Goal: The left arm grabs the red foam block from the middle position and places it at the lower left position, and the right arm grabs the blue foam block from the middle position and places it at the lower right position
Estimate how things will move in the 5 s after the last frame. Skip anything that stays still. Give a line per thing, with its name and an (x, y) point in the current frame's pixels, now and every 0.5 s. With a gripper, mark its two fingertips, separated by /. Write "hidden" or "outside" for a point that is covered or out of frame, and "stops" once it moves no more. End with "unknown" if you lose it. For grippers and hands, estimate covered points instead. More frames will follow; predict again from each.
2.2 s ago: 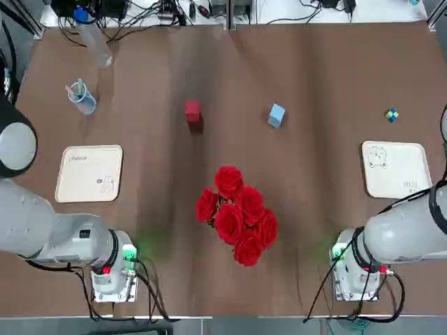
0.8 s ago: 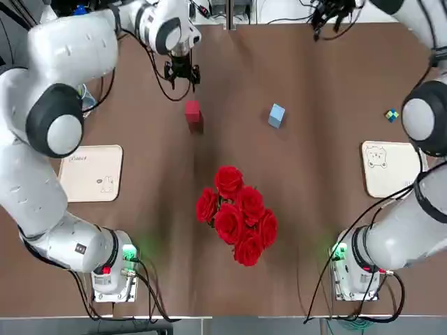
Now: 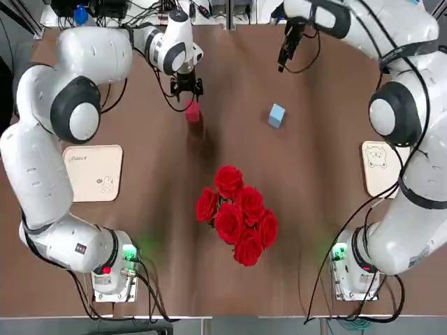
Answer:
red foam block: (192, 111) (192, 111) (192, 111) (192, 112) (183, 106) (153, 98) (108, 108) (80, 138) (75, 157) (78, 163) (78, 164)
blue foam block: (277, 116) (277, 116) (277, 116) (277, 116) (277, 116) (277, 116) (279, 113) (307, 76) (356, 30) (397, 37) (433, 64)
left gripper: (178, 101)/(198, 101) (180, 105)/(199, 105) (182, 109)/(200, 109) (183, 112)/(200, 111) (175, 105)/(191, 105) (144, 97)/(161, 96) (98, 107)/(117, 105) (70, 137)/(89, 135) (65, 158)/(85, 155) (64, 149)/(85, 147) (55, 115)/(81, 113)
right gripper: (281, 71)/(290, 59) (279, 88)/(286, 76) (276, 104)/(283, 93) (274, 117)/(280, 105) (273, 121)/(279, 110) (273, 121)/(279, 110) (276, 117)/(282, 106) (304, 77)/(311, 67) (351, 29)/(360, 19) (393, 34)/(401, 25) (431, 60)/(439, 52)

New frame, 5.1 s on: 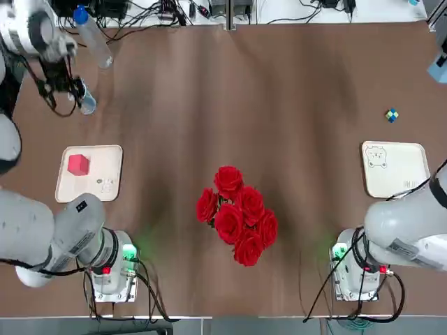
blue foam block: (440, 70) (431, 103) (430, 109) (428, 114) (420, 127) (410, 145) (405, 156) (402, 162) stops
left gripper: (54, 108)/(80, 106) (68, 48)/(93, 44) (71, 35)/(96, 31) (72, 26)/(97, 22) stops
right gripper: (439, 65)/(446, 57) (427, 99)/(439, 94) (426, 106)/(438, 100) (423, 112)/(435, 107) (415, 124)/(427, 120) (406, 141)/(418, 138) (403, 149)/(417, 147) (405, 135)/(419, 132) (412, 87)/(427, 81) (420, 38)/(434, 29) (388, 10)/(414, 3)

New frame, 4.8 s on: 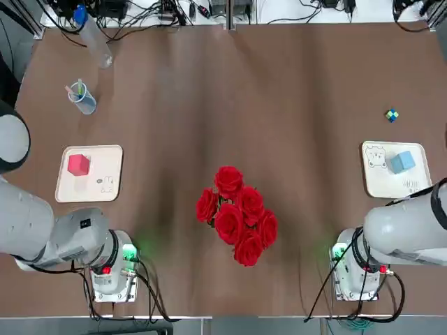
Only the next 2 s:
right gripper: (396, 18)/(422, 13) (382, 5)/(410, 1) (380, 3)/(408, 2) (382, 5)/(410, 5) (384, 7)/(412, 8)

